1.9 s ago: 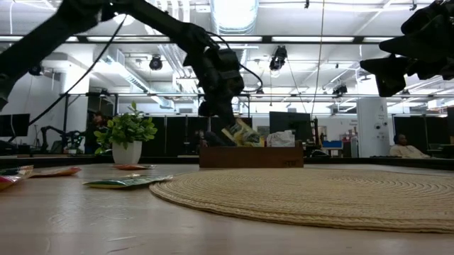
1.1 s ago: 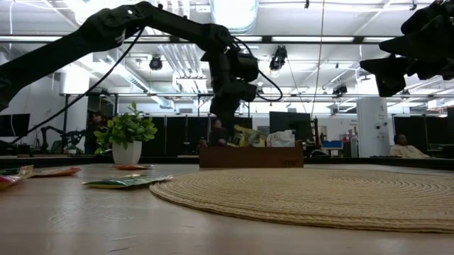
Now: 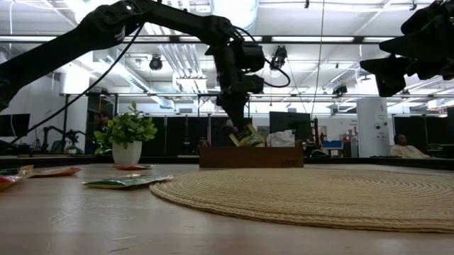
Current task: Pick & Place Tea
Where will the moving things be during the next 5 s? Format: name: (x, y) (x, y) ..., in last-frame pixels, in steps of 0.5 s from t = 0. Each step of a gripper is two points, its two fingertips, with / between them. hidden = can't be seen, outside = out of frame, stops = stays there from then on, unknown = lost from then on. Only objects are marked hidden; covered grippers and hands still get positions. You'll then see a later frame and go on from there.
green and yellow tea packet: (245, 138) (248, 139) (252, 140) (251, 143) (245, 145) (246, 145) (247, 145) (248, 145) (252, 143) (255, 141) (255, 141)
robot's left gripper: (240, 128)/(241, 128) (245, 123)/(249, 123) (255, 109)/(258, 102) (263, 134)/(267, 126) (258, 143)/(263, 139) (268, 129)/(273, 122) (250, 136)/(253, 132) (253, 144)/(257, 143) (252, 152)/(257, 147) (261, 123)/(266, 118) (252, 133)/(258, 130)

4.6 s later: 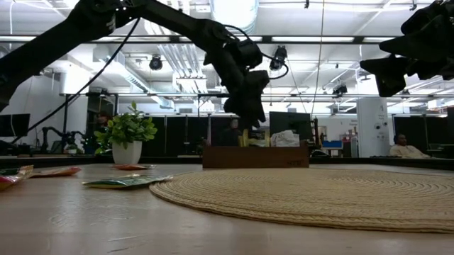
robot's left gripper: (258, 125)/(264, 120) (250, 138)/(256, 135) (252, 136)/(258, 132) (251, 120)/(257, 118) (245, 126)/(250, 127) (222, 94)/(226, 91) (174, 83)/(171, 69) (156, 105)/(151, 87) (146, 128)/(145, 109) (141, 156)/(142, 138) (128, 177)/(127, 159)

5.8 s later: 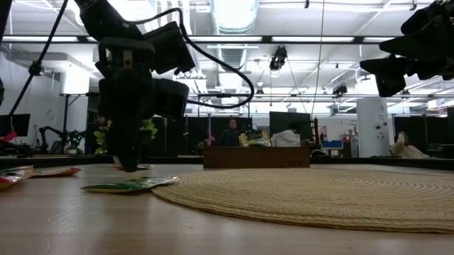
green and yellow tea packet: (129, 185) (129, 185) (129, 185) (129, 185) (127, 184) (168, 163) (222, 132) (235, 112) (246, 114) (255, 130) (242, 159)
robot's left gripper: (131, 163)/(130, 139) (137, 166)/(136, 144) (136, 178)/(136, 161) (131, 180)/(129, 166) (130, 179)/(130, 179) (158, 140)/(158, 140) (213, 102)/(213, 102) (228, 86)/(228, 86) (239, 83)/(239, 83) (249, 108)/(249, 108) (252, 113)/(252, 113)

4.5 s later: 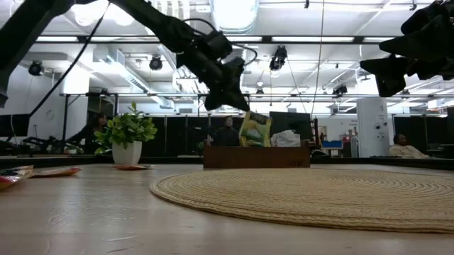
green and yellow tea packet: (255, 130) (242, 159) (242, 159) (242, 159) (242, 159) (242, 159) (242, 159) (242, 159) (242, 159) (242, 160) (240, 166)
robot's left gripper: (249, 108)/(249, 108) (252, 113)/(252, 113) (240, 81)/(240, 81) (205, 55)/(205, 55) (180, 33)/(180, 33) (152, 41)/(152, 41) (134, 34)/(134, 34) stops
robot's right gripper: (378, 50)/(361, 66) (378, 50)/(361, 66) (378, 50)/(361, 66) (372, 55)/(357, 63) (351, 43)/(349, 63) (339, 39)/(344, 56) (287, 38)/(293, 48) (270, 99)/(271, 103) (258, 122)/(260, 120) (259, 149)/(259, 145) (263, 159)/(261, 153)

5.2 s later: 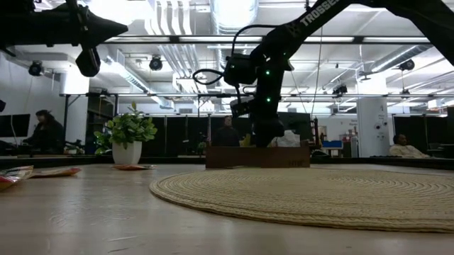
green and yellow tea packet: (258, 145) (256, 145) (248, 137) (251, 138) (255, 140) stops
brown wooden tea box: (258, 157) (258, 157) (246, 157) (251, 157) (255, 157) stops
robot's right gripper: (263, 160)/(260, 152) (262, 167)/(258, 159) (247, 143)/(247, 137) (246, 140)/(246, 135) (254, 145)/(255, 139) (249, 112)/(252, 112) (253, 87)/(255, 92) (248, 112)/(249, 120) (250, 153)/(254, 159) stops

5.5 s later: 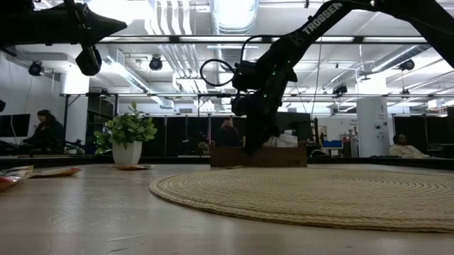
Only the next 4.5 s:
green and yellow tea packet: (238, 168) (238, 168) (239, 167) (239, 167) (238, 167) (238, 167) (238, 167) (235, 167) (231, 167) (229, 162)
round woven placemat: (323, 195) (323, 195) (323, 195) (323, 195) (323, 195) (323, 195) (323, 195) (323, 195) (320, 195) (312, 191)
robot's right gripper: (247, 153)/(249, 154) (249, 163)/(251, 164) (250, 172)/(252, 173) (250, 162)/(250, 163) (245, 126)/(245, 126) (239, 134)/(238, 140) (243, 163)/(242, 165) (243, 165)/(242, 163) (241, 176)/(241, 174) (238, 172)/(238, 172)

